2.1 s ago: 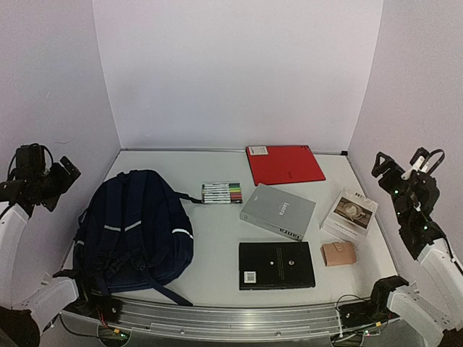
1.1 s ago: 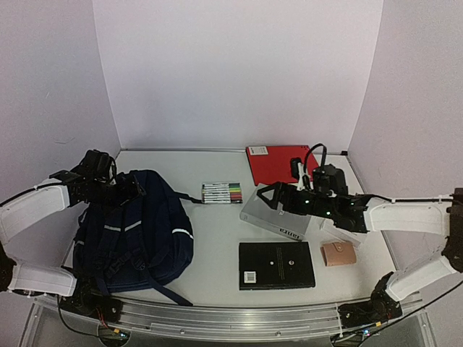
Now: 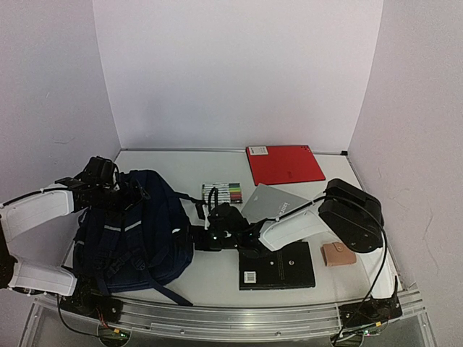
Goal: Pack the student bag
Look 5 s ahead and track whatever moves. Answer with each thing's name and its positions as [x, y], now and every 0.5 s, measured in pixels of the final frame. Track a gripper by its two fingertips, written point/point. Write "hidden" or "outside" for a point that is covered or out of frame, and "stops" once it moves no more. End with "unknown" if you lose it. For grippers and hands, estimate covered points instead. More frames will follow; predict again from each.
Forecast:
navy blue backpack: [133, 233] [145, 224] [174, 202] [260, 133] [222, 177] [186, 192] [168, 225] [169, 245] [176, 237] [184, 229] [205, 214]
left gripper: [149, 197]/[135, 211] [145, 190]/[130, 206] [138, 173]/[119, 194] [140, 175]/[119, 194] [140, 182]/[120, 201] [120, 178]/[100, 200] [101, 167]/[79, 191] [108, 170]/[86, 192] [116, 177]/[94, 198] [124, 183]/[103, 204] [133, 193]/[113, 214]
right gripper: [174, 231]/[177, 239] [182, 219]/[183, 223] [202, 186]/[203, 190] [251, 122]/[252, 126] [211, 177]/[213, 181] [179, 199]/[181, 203] [154, 243]/[162, 250] [165, 263]/[178, 273] [192, 239]/[200, 247] [218, 215]/[222, 220] [244, 187]/[248, 193]

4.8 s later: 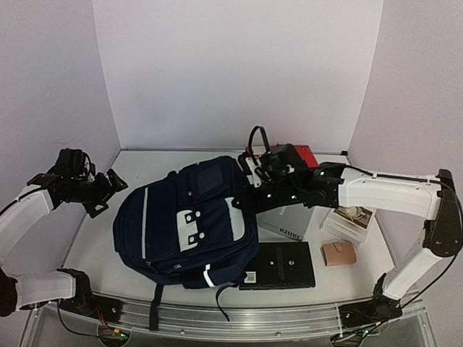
navy blue backpack: [188, 224] [223, 202] [226, 200] [226, 200] [226, 200] [227, 202] [223, 212] [221, 216] [220, 216] [218, 216] [215, 199]
gray book: [279, 212] [288, 211] [289, 211] [289, 211] [289, 211] [291, 213] [296, 215] [298, 216] [298, 216] [297, 216] [297, 210]
black book: [276, 265] [276, 265] [276, 265] [276, 265] [276, 265] [276, 265] [281, 270] [283, 272] stops
left gripper: [128, 187]/[108, 207] [138, 201]/[120, 222] [166, 219]/[149, 235] [166, 212]/[152, 228] [165, 209]/[150, 226] [162, 206]/[147, 223] [158, 188]/[140, 204] [163, 186]/[143, 199] [168, 187]/[152, 196] [165, 188]/[161, 192] [152, 192]/[149, 195]
right gripper: [232, 202]/[234, 206] [257, 169]/[264, 179] [223, 210]/[237, 229] [203, 228]/[216, 243] [207, 232]/[212, 237] [224, 212]/[227, 217] [223, 217]/[234, 227] [243, 189]/[252, 205] [270, 202]/[274, 212] [268, 208]/[270, 212] [256, 163]/[258, 167]

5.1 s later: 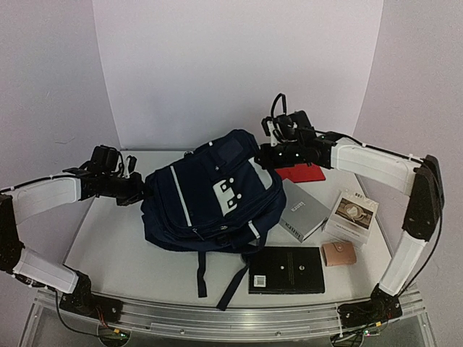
navy blue backpack: [215, 197] [219, 215] [215, 215] [210, 215] [203, 212] [208, 194] [213, 206] stops
black book: [286, 270] [294, 269] [295, 270] stops
pink wallet: [339, 254] [349, 257] [350, 257] stops
left gripper: [150, 192]/[148, 196] [163, 195]/[152, 206] [169, 182]/[151, 189] [175, 188]/[158, 195] [162, 189]/[155, 194] [160, 185]/[156, 191] [176, 190]/[167, 203] [169, 197]/[157, 210] [161, 202]/[150, 214] [160, 202]/[154, 211] [160, 202]/[158, 205]
right gripper: [255, 157]/[256, 161] [249, 155]/[253, 168] [272, 191]/[275, 206] [273, 215]/[275, 224] [262, 196]/[264, 202] [256, 153]/[258, 159] [246, 152]/[252, 164] [256, 192]/[263, 205] [261, 211]/[266, 223] [262, 214]/[265, 223] [265, 204]/[267, 209]

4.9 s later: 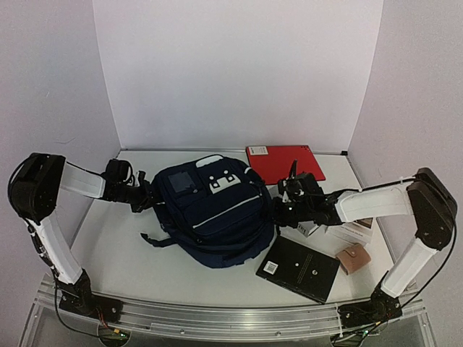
navy blue backpack: [213, 210] [226, 197] [225, 196] [224, 196] [224, 196] [224, 196] [224, 197] [222, 197] [220, 197] [221, 194] [223, 192]
left gripper: [158, 200]/[156, 204] [171, 211]/[169, 215] [173, 209]/[171, 213] [175, 207]/[173, 211] [177, 206]/[175, 210] [177, 206]/[175, 210] [178, 206]/[176, 210] [176, 208]/[174, 211] [175, 209]/[172, 213] [175, 203]/[173, 207] [175, 196]/[173, 200]
right gripper: [265, 210]/[266, 215] [267, 163]/[268, 168] [239, 186]/[244, 193] [212, 209]/[220, 219] [190, 228]/[200, 240] [194, 230]/[199, 244] [198, 232]/[199, 248] [204, 236]/[204, 253] [209, 239]/[209, 257] [202, 236]/[204, 251] [192, 231]/[197, 242]

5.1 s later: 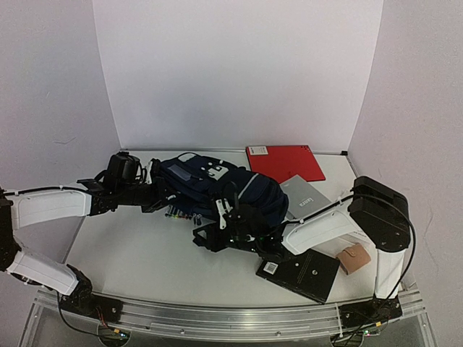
navy blue backpack: [223, 192] [222, 192] [222, 193] [222, 193] [221, 193] [211, 192] [201, 195] [198, 200] [208, 200] stops
left gripper: [175, 196]/[173, 200] [175, 196]/[173, 200] [174, 197]/[172, 200] [174, 197]/[172, 200] [174, 197]/[172, 201] [165, 199]/[163, 202] [158, 203]/[155, 208] [156, 205]/[149, 214] [191, 203]/[183, 212] [223, 219]/[214, 228] [236, 227]/[230, 233]
right gripper: [192, 231]/[197, 242] [190, 229]/[195, 241] [188, 227]/[194, 241] [190, 221]/[197, 234] [192, 219]/[196, 226] [202, 224]/[204, 228] [218, 238]/[220, 241] [231, 241]/[232, 245] [238, 241]/[239, 245] stops

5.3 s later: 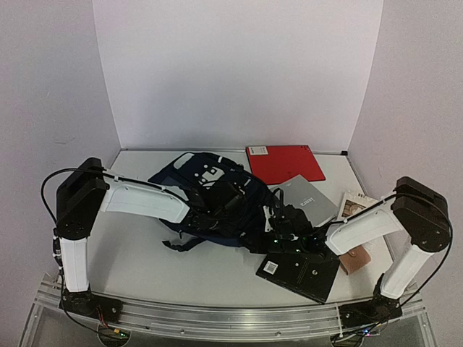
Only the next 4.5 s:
navy blue backpack: [210, 199] [207, 199] [197, 203] [188, 208] [186, 210] [184, 211] [180, 211] [179, 210] [174, 210] [171, 210]
left gripper: [239, 228]/[235, 232] [221, 230]/[217, 233] [205, 229]/[202, 232] [194, 235]/[190, 238] [186, 235]/[182, 238] [181, 232]/[178, 235] [179, 230]/[175, 233] [178, 229]/[174, 232] [176, 230]/[172, 233] [174, 231]/[171, 234]
right gripper: [240, 238]/[242, 241] [253, 228]/[254, 231] [254, 216]/[255, 220] [267, 197]/[268, 200] [259, 209]/[259, 215] [240, 228]/[240, 236] [227, 235]/[229, 240] [229, 229]/[231, 233] [233, 213]/[235, 217] [236, 204]/[237, 207]

